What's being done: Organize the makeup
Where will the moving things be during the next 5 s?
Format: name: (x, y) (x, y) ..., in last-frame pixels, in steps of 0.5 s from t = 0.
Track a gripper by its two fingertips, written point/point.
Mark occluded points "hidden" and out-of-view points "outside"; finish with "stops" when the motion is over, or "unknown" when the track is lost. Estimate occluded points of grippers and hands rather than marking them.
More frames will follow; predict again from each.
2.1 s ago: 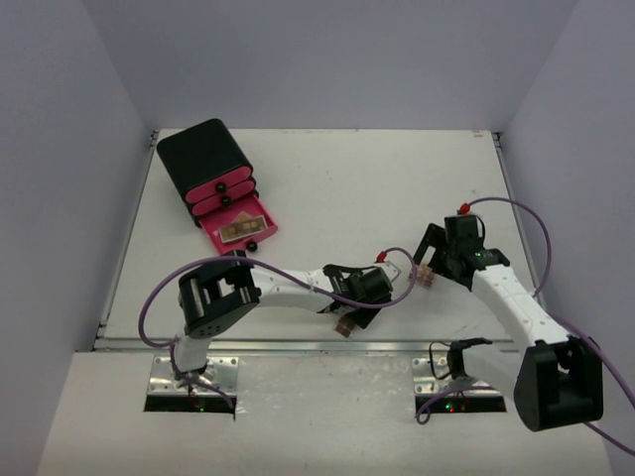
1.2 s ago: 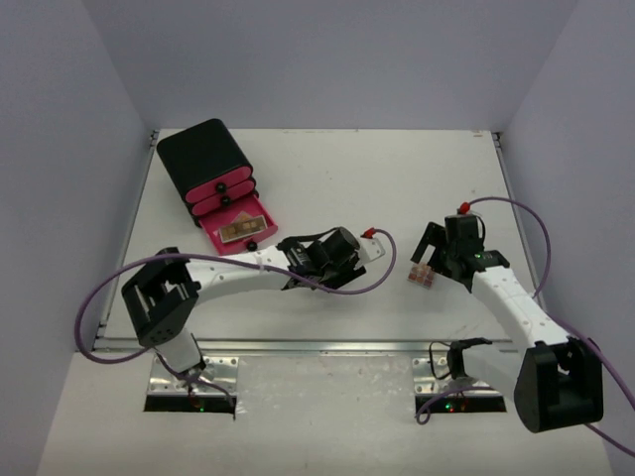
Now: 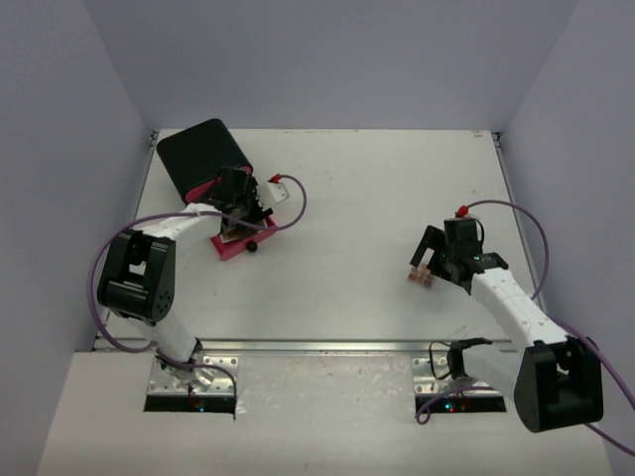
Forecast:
small square eyeshadow palette: (422, 276) (422, 276) (422, 276) (422, 276) (422, 276) (422, 276) (407, 271) (377, 260) (344, 250) (309, 243) (308, 236)
robot's left gripper: (244, 204)/(250, 217) (241, 205)/(248, 220) (240, 204)/(247, 220) (240, 209)/(240, 209) (244, 206)/(245, 208) (247, 195)/(249, 196) (248, 196)/(249, 198) (255, 197)/(257, 199) (292, 205)/(301, 214) (306, 223)/(312, 229) (308, 237)/(311, 240)
robot's right gripper: (414, 261)/(445, 275) (415, 260)/(446, 274) (415, 260)/(446, 273) (415, 261)/(446, 274) (417, 270)/(447, 284) (408, 274)/(436, 288) (413, 275)/(430, 281) (397, 273)/(416, 275) (336, 261)/(351, 249) (306, 260)/(320, 245) (304, 248)/(319, 234)

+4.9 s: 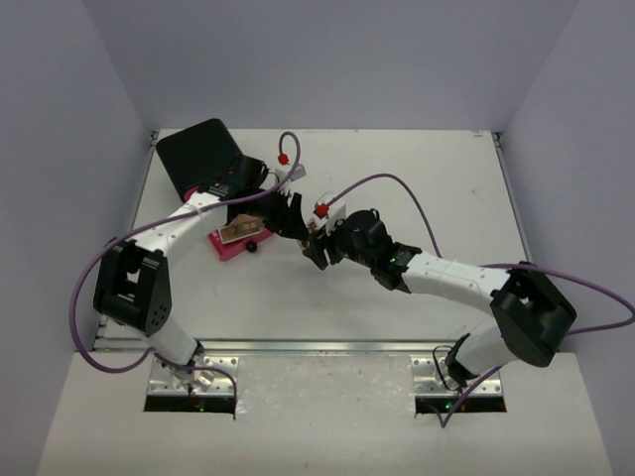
small square eyeshadow palette: (309, 236) (308, 234) (276, 215) (242, 213) (240, 217) (237, 221) (236, 223) (236, 222) (236, 222) (234, 220) (229, 211)
long white-edged eyeshadow palette: (243, 229) (243, 229) (243, 229) (243, 229) (243, 229) (237, 227) (235, 226) (235, 226) (235, 226) (233, 224) (228, 216)
pink drawer with black knob: (238, 226) (238, 226) (238, 226) (238, 226) (238, 226) (232, 223) (229, 222) (229, 222) (229, 222) (227, 219) (223, 211)
robot's left gripper: (305, 234)/(310, 239) (309, 242)/(310, 243) (278, 224)/(280, 225) (237, 216)/(238, 217) (240, 227)/(241, 228) (231, 223)/(242, 229) (233, 210)/(245, 218) (209, 138)/(230, 150) (161, 124)/(185, 127) (162, 136)/(184, 137) (161, 138)/(182, 138)
robot's right gripper: (305, 250)/(319, 236) (304, 250)/(319, 236) (299, 254)/(323, 233) (303, 262)/(327, 243) (302, 265)/(325, 246) (302, 270)/(324, 250) (302, 273)/(324, 253) (280, 268)/(302, 250) (251, 274)/(268, 260) (232, 256)/(244, 249) (232, 238)/(239, 235)

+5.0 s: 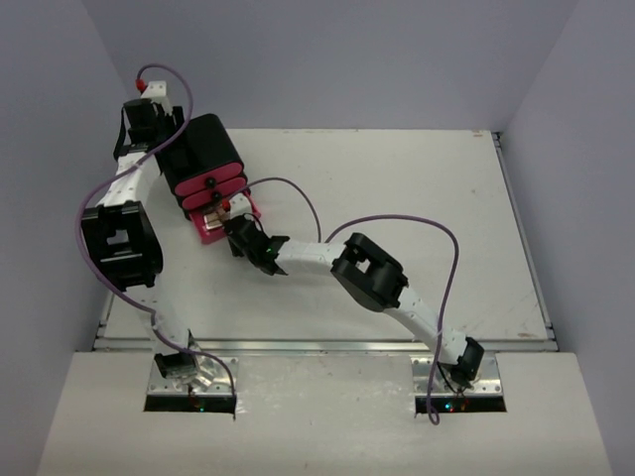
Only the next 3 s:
pink drawer with black knob: (222, 210) (215, 196) (212, 190) stops
robot's left gripper: (161, 138)/(182, 138) (163, 136)/(183, 137) (164, 136)/(184, 137) (166, 135)/(186, 136) (162, 137)/(185, 139) (147, 209)/(176, 212) (150, 260)/(181, 263)
robot's right gripper: (232, 238)/(239, 235) (225, 220)/(234, 218) (216, 210)/(224, 208) (234, 210)/(244, 207) (285, 232)/(315, 214) (405, 257)/(440, 259) (406, 281)/(441, 284)

